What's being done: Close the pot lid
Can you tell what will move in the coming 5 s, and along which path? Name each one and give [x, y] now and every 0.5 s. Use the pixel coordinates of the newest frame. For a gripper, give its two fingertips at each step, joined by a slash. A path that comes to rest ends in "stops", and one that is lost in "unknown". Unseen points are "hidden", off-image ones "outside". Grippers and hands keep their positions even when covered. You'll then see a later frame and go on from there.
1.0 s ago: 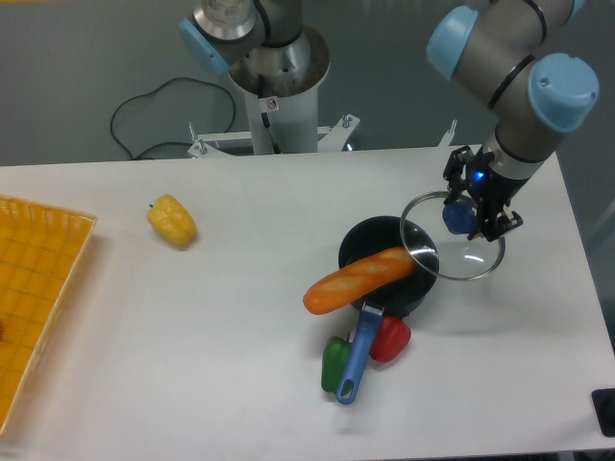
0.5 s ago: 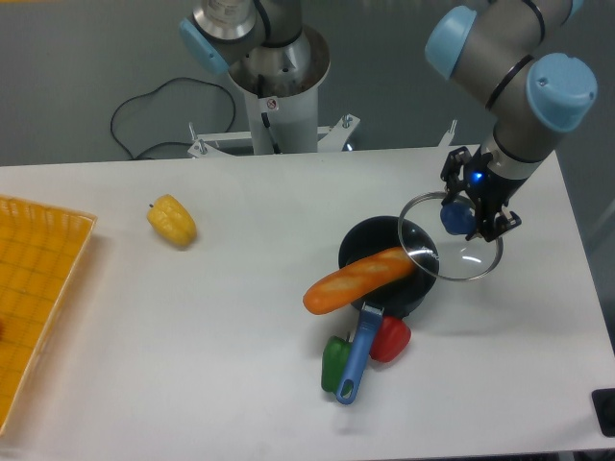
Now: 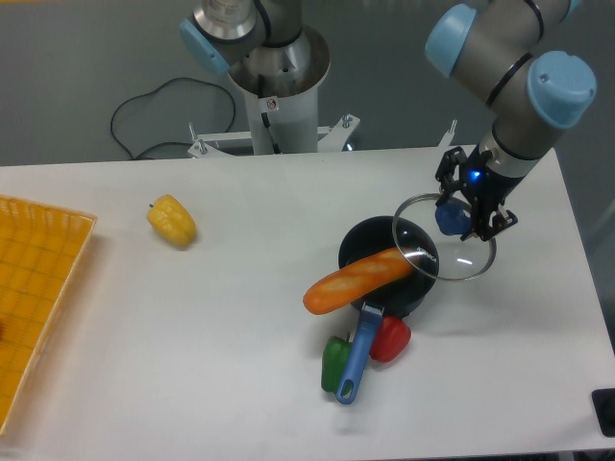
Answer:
glass lid with blue knob: [445, 237] [435, 241] [424, 246] [408, 250] [397, 253] [393, 253] [388, 253] [384, 254] [382, 253] stops
gripper: [462, 233]/[443, 208] [454, 237]/[435, 213] [446, 241]/[426, 217] [426, 247]/[406, 223] [415, 249]/[395, 225] [414, 249]/[394, 225] [406, 250]/[387, 225] [404, 251]/[384, 227] [402, 251]/[383, 226] stops

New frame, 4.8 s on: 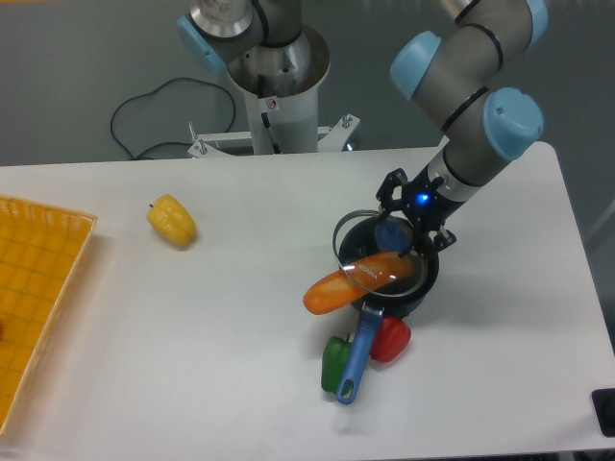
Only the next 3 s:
gripper: [400, 251]/[381, 226] [399, 251]/[380, 227] [400, 251]/[380, 224] [411, 257]/[381, 219] [435, 254]/[401, 213] [464, 236]/[432, 193] [497, 211]/[470, 167]

